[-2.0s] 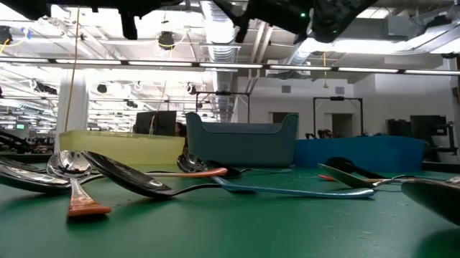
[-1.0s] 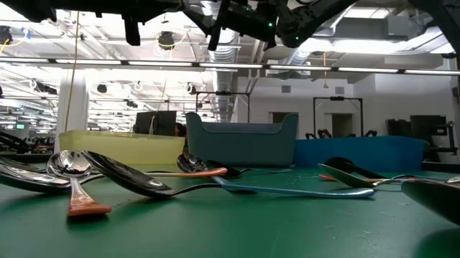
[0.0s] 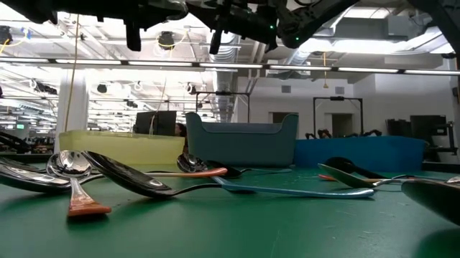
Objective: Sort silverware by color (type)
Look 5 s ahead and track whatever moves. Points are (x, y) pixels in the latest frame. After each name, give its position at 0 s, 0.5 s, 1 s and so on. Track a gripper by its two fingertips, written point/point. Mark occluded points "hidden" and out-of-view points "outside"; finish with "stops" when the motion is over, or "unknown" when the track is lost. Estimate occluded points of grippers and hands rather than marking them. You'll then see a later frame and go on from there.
black spoon: (180, 9) (204, 40) (228, 71) (237, 80) (243, 92) (236, 115) (233, 135) (231, 134) hidden hidden hidden
robot's left gripper: (182, 14)/(182, 14) (177, 36)/(180, 27) (171, 34)/(175, 24) (173, 40)/(177, 30) (165, 36)/(168, 27) (161, 43)/(165, 35) (161, 45)/(165, 37) (160, 49)/(165, 41) (160, 50)/(165, 42) (161, 49)/(165, 41) (159, 46)/(163, 38)
robot's right gripper: (187, 4)/(186, 4) (197, 17)/(197, 17) (223, 66)/(223, 66) (231, 82)/(231, 82) (242, 93)/(242, 93) (237, 119)/(237, 119) (242, 142)/(242, 142) (240, 141)/(240, 141) (243, 153)/(243, 152) (236, 137)/(238, 135) (256, 63)/(259, 67)

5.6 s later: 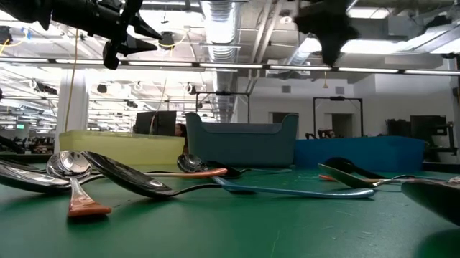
blue-handled spoon: (341, 168) (341, 168) (341, 168) (341, 168) (343, 168) (350, 163) (344, 138) (346, 108) (356, 100) hidden hidden
robot's left gripper: (158, 47)/(162, 39) (161, 45)/(165, 36) (165, 32)/(166, 22) (164, 30)/(165, 19) (163, 32)/(165, 21) (162, 37)/(164, 27) (162, 38)/(164, 27) (161, 40)/(163, 30) (156, 45)/(160, 36) (153, 52)/(157, 44) (151, 54)/(155, 47)
robot's right gripper: (327, 67)/(333, 69) (376, 86)/(392, 89) (339, 147)/(358, 149) (333, 171)/(358, 171) (338, 183)/(349, 183) (342, 180)/(343, 180) (332, 153)/(333, 153) (326, 108)/(327, 108) (353, 100)/(354, 100) (361, 123)/(361, 123) (362, 146)/(362, 146)

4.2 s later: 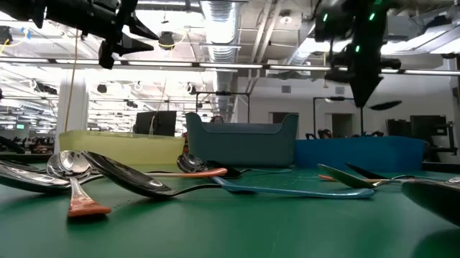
robot's left gripper: (154, 47)/(159, 39) (152, 52)/(157, 45) (150, 54)/(155, 47) (149, 55)/(154, 48) (149, 55)/(154, 48) (151, 54)/(156, 46) (156, 51)/(160, 43) (157, 53)/(161, 45) (159, 52)/(162, 44) (158, 55)/(161, 46) (157, 56)/(161, 48)
robot's right gripper: (358, 108)/(358, 108) (367, 135)/(367, 135) (366, 151)/(366, 151) (365, 162)/(365, 162) (366, 164)/(369, 162) (346, 144)/(353, 142) (302, 98)/(308, 101) (301, 53)/(304, 63) (302, 43)/(305, 57) (363, 132)/(361, 135) (432, 172)/(418, 171)

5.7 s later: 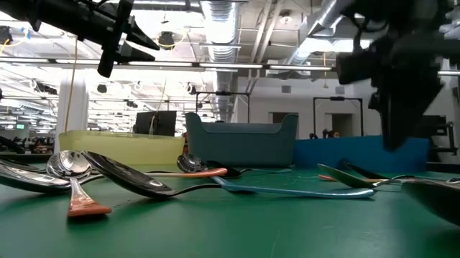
orange-handled spoon: hidden hidden hidden hidden hidden (453, 162) (398, 164) (329, 166) (260, 168) (246, 168) (246, 168)
robot's right gripper: (396, 149)/(391, 153) outside outside outside outside outside (433, 120)/(433, 120) (298, 78)/(298, 78) (267, 76)/(268, 77) (244, 121)/(246, 125) (243, 158)/(240, 156)

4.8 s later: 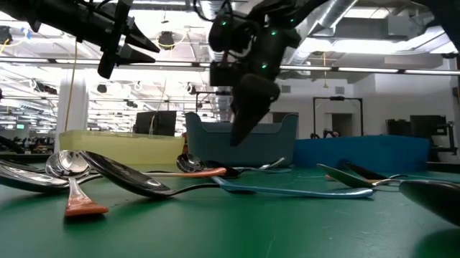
orange-handled spoon: (246, 168) (246, 168) (246, 168) (218, 150) (175, 101) (164, 97) (154, 94) (135, 105) (132, 119) (135, 127) hidden
robot's left gripper: (156, 60)/(160, 52) (155, 63)/(159, 55) (154, 64)/(158, 56) (156, 57)/(159, 48) (146, 14)/(147, 3) (137, 4)/outside (136, 3)/outside (136, 4)/outside (136, 6)/outside (135, 10)/outside (135, 10)/outside
robot's right gripper: (236, 146)/(234, 145) (253, 178)/(249, 175) (253, 182)/(253, 182) (228, 156)/(228, 156) (175, 105)/(175, 105) (162, 71)/(162, 71) (162, 78)/(162, 78) (138, 101)/(138, 101) (130, 114)/(130, 114) (133, 119)/(133, 119) (134, 120)/(137, 120)

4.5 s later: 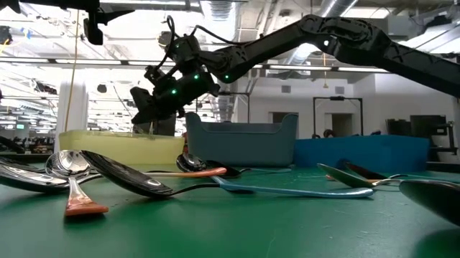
robot's left gripper: (135, 10)/outside (135, 10)/outside (136, 4)/outside outside (140, 4)/outside (142, 5)/outside (141, 5)/outside (143, 12)/outside (149, 19)/(148, 3) (153, 29)/(152, 14) (149, 39)/(149, 25)
robot's right gripper: (133, 119)/(133, 119) (134, 120)/(137, 120) (145, 76)/(147, 76) (189, 18)/(191, 20) outside outside outside outside (387, 25)/(386, 33) (369, 44)/(369, 58) (342, 86)/(340, 94)

